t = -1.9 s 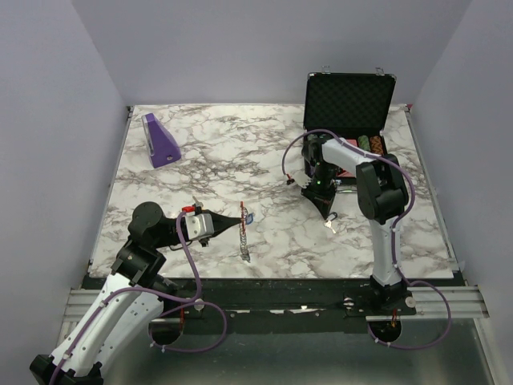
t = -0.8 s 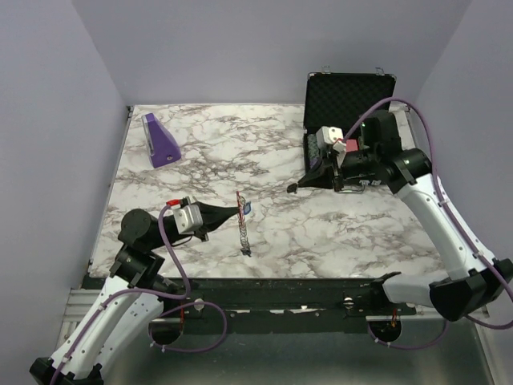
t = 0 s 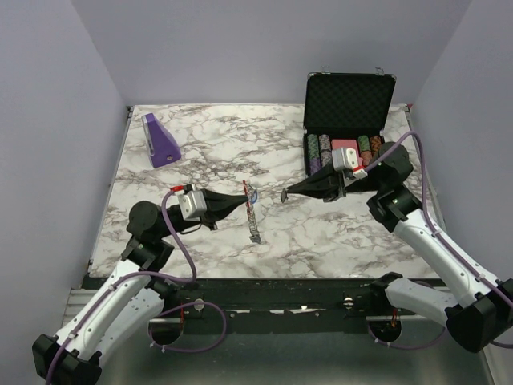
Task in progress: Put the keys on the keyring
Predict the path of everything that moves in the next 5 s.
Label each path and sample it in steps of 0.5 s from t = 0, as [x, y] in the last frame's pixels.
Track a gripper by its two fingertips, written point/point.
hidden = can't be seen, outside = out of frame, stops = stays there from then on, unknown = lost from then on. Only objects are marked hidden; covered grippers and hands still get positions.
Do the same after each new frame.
black-headed key: [284, 196] [280, 203] [273, 205] [272, 203] [270, 202] [268, 202] stops
blue-headed key: [254, 196] [258, 198] [264, 200] stops
robot's left gripper: [248, 197]/[248, 197] [254, 198]/[254, 198] [258, 199]/[258, 199] stops
robot's right gripper: [287, 189]/[287, 189] [283, 197]/[283, 197] [276, 198]/[276, 198] [274, 196]/[274, 196] [269, 198]/[269, 198] stops

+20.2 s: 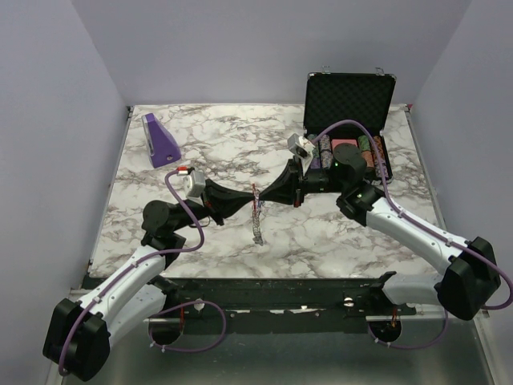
red-handled keyring with metal ring chain: [256, 215] [264, 216] [271, 217] [278, 217] [279, 213] [279, 217] [276, 216] [272, 211] [269, 209] [268, 210] [266, 212]
black-headed key: [260, 205] [267, 204] [275, 203] [282, 203] [283, 203] [283, 205] [280, 203] [275, 199] stops
blue-headed key: [262, 205] [269, 205] [276, 204] [283, 204] [284, 204] [284, 205] [282, 203] [276, 200] stops
robot's left gripper: [254, 194]/[254, 194] [245, 185]/[254, 208] [253, 190]/[258, 203] [272, 196]/[276, 209] [278, 199]/[280, 206] [281, 201]/[281, 201] [277, 202]/[277, 202] [272, 194]/[272, 194] [270, 193]/[270, 193] stops
robot's right gripper: [259, 196]/[259, 196] [261, 186]/[261, 186] [275, 194]/[275, 194] [278, 197]/[278, 197] [278, 197]/[278, 197] [279, 198]/[279, 198] [281, 204]/[278, 189] [276, 197]/[277, 185] [274, 193]/[276, 184] [274, 191]/[275, 187] [274, 188]/[274, 188]

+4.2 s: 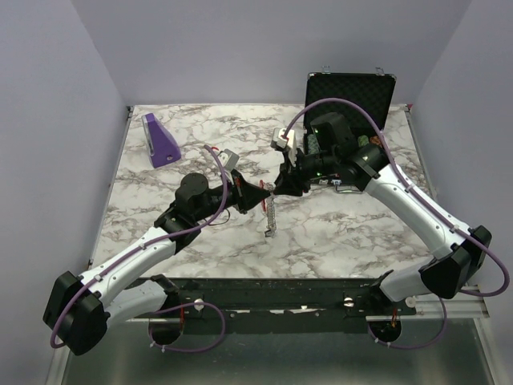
red-handled keyring with metal ring chain: [269, 209] [267, 211] [265, 213] [264, 215] [267, 217] [267, 216] [266, 216] [268, 219] [269, 219] [271, 216] [275, 216]
black-headed key: [272, 197] [271, 199] [271, 200] [271, 203] [272, 208] [273, 209] [273, 209] [273, 209] [272, 209] [273, 208] [278, 206]
robot's right gripper: [273, 192]/[275, 184] [274, 188]/[274, 188] [275, 194]/[275, 194] [274, 199]/[274, 199] [279, 198]/[280, 193] [277, 205]/[277, 202] [274, 201]/[274, 198] [274, 202]/[274, 197] [273, 202]/[273, 194] [272, 200]/[272, 200] [275, 196]/[275, 196]

